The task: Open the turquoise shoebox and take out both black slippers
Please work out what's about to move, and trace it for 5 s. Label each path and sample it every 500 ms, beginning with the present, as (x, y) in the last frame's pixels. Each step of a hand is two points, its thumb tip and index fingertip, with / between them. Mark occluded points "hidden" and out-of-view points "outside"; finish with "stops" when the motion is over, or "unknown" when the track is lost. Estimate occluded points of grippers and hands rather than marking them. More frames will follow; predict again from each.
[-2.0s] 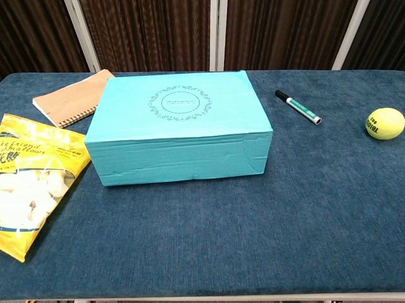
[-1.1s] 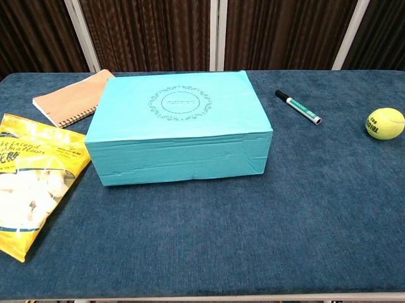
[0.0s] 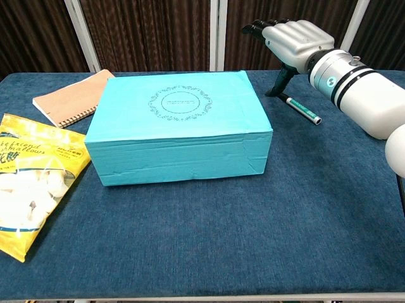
turquoise shoebox: (179, 128) (177, 129) (165, 131) (156, 135) (156, 135) (156, 135) (155, 135) (150, 133) (147, 132) (149, 111) (161, 92)
black slipper: hidden hidden hidden hidden hidden hidden hidden hidden hidden (155, 114) (163, 110)
black slipper: hidden hidden hidden hidden hidden hidden hidden hidden hidden (168, 133) (177, 129)
five-fingered robot hand: (267, 94)/(243, 31) (260, 103)/(230, 39) (251, 117)/(220, 51) (241, 134)/(206, 64) (265, 121)/(225, 54) (251, 128)/(211, 66) (245, 130)/(202, 69) (240, 128)/(202, 80) (236, 122)/(212, 93) (245, 104)/(232, 73) (251, 80)/(256, 63)

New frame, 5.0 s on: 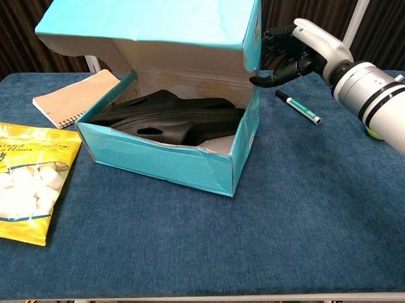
turquoise shoebox: (161, 92) (177, 90) (185, 90) (185, 106) (184, 113) stops
five-fingered robot hand: (251, 80)/(256, 63) (258, 66)/(265, 51) (268, 40)/(278, 35) outside (263, 18)/(256, 0) (232, 60)/(215, 27) (208, 85)/(190, 61) (214, 102)/(197, 80) (214, 112)/(196, 87) (210, 107)/(193, 85) (201, 104)/(188, 90)

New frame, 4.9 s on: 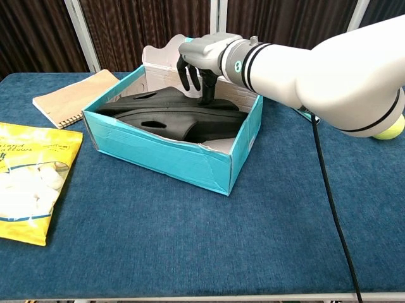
black slipper: (167, 106) (167, 106) (167, 105) (167, 106) (167, 106) (166, 105) (163, 104) (161, 98) (153, 75) (167, 25) (273, 32)
black slipper: (179, 126) (179, 126) (179, 126) (179, 126) (179, 127) (177, 127) (175, 127) (169, 125) (165, 123) stops
five-fingered robot hand: (200, 103)/(187, 89) (206, 110)/(189, 92) (207, 107)/(190, 93) (212, 109)/(191, 88) (212, 112)/(190, 90) (206, 112)/(185, 90) (202, 110)/(187, 94) (196, 101)/(183, 85) (192, 81)/(180, 64) (212, 41)/(200, 17) (314, 52)/(311, 26)

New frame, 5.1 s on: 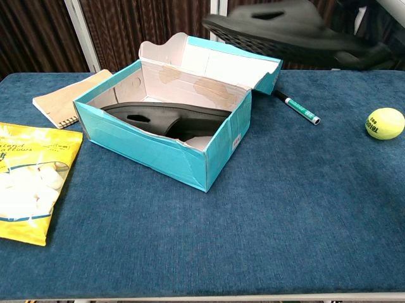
black slipper: (299, 36) (344, 85) (346, 115) (340, 141) (339, 167) (342, 199) stops
black slipper: (165, 123) (165, 123) (165, 123) (165, 123) (165, 123) (165, 123) (165, 123) (165, 123) (165, 123) (165, 123) (165, 115)
five-fingered robot hand: (339, 57)/(337, 30) (391, 110)/(388, 85) (391, 137)/(386, 114) (392, 154)/(373, 126) (384, 139)/(349, 100) (345, 105)/(321, 52) (240, 76)/(216, 27) (194, 107)/(173, 71) (192, 126)/(173, 93) (188, 128)/(175, 104) (187, 115)/(176, 96)

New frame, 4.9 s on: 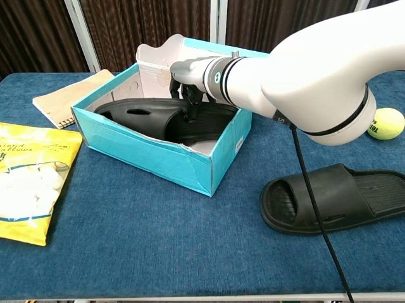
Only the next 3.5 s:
black slipper: (165, 121) (162, 92) (189, 30) (296, 57) (339, 99) (339, 112) (333, 141) (330, 144)
five-fingered robot hand: (187, 120)/(176, 102) (187, 93)/(175, 71) (217, 32)/(205, 13) (332, 58)/(313, 31) (378, 98)/(357, 71) (374, 105)/(354, 72) (358, 101)/(340, 47) outside

